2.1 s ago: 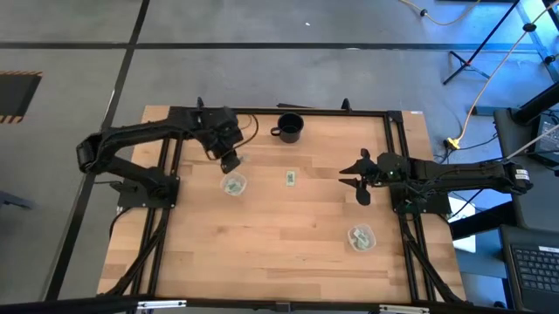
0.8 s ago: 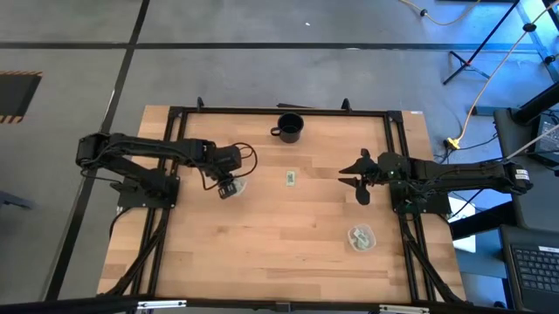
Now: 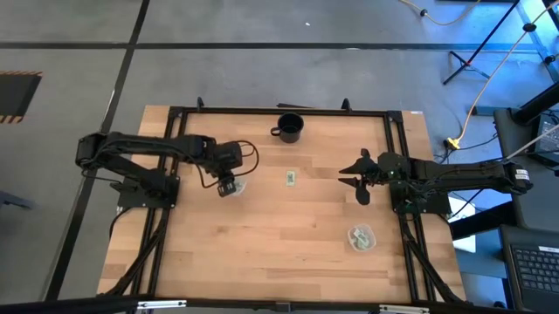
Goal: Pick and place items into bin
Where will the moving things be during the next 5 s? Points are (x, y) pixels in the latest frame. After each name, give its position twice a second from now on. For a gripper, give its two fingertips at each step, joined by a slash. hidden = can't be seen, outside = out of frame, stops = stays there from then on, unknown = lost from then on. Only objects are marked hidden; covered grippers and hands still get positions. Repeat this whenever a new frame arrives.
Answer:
robot's left gripper: (231, 174)/(233, 181) (237, 165)/(239, 171) (229, 148)/(231, 155) (221, 150)/(222, 157) stops
robot's right gripper: (338, 179)/(339, 172) (337, 178)/(337, 171) (334, 171)/(335, 163) (311, 170)/(311, 162) (292, 179)/(293, 171) (294, 178)/(295, 171) (293, 181)/(294, 174) stops

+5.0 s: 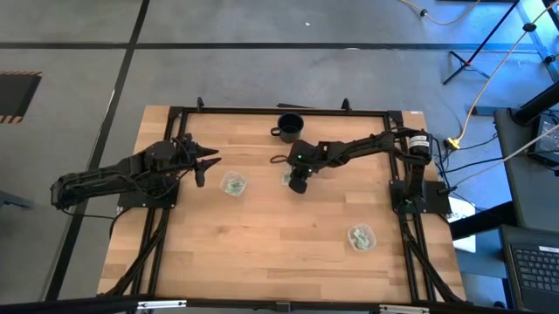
pale green tea bag: (286, 178) (286, 178) (286, 178) (291, 177) hidden hidden hidden hidden hidden hidden (323, 183)
robot's right gripper: (293, 180)/(294, 179) (291, 182)/(294, 178) (291, 182)/(294, 178) (296, 179)/(299, 174) (303, 180)/(307, 176) (313, 183)/(318, 180) (323, 185)/(328, 181) stops

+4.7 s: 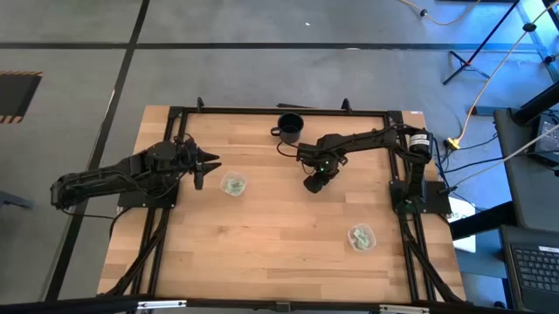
pale green tea bag: hidden (323, 183) (335, 192) (354, 213) (364, 233) (364, 239) hidden (360, 237) stops
robot's left gripper: (220, 158)/(221, 164) (220, 158)/(221, 164) (220, 158)/(221, 164) (220, 158)/(221, 164) (219, 157)/(221, 163) (219, 157)/(221, 163) (219, 157)/(221, 163) (219, 157)/(221, 163) (219, 148)/(221, 153) (205, 132)/(208, 138) (198, 131)/(200, 136)
robot's right gripper: (325, 183)/(328, 180) (327, 182)/(327, 181) (329, 182)/(329, 182) (361, 207)/(362, 206) (361, 237)/(361, 237) (368, 238)/(368, 238) (366, 242)/(372, 238) (348, 206)/(352, 198) (321, 183)/(321, 174) (344, 172)/(344, 163) (354, 165)/(355, 157)

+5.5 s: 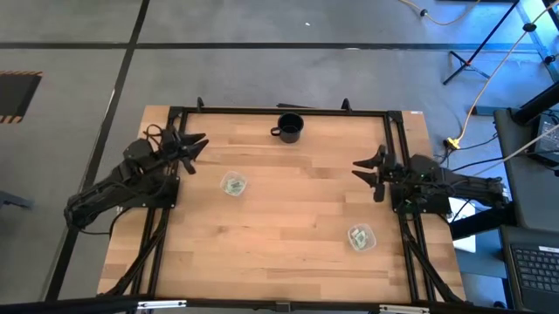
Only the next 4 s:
robot's left gripper: (205, 135)/(208, 140) (212, 140)/(215, 145) stops

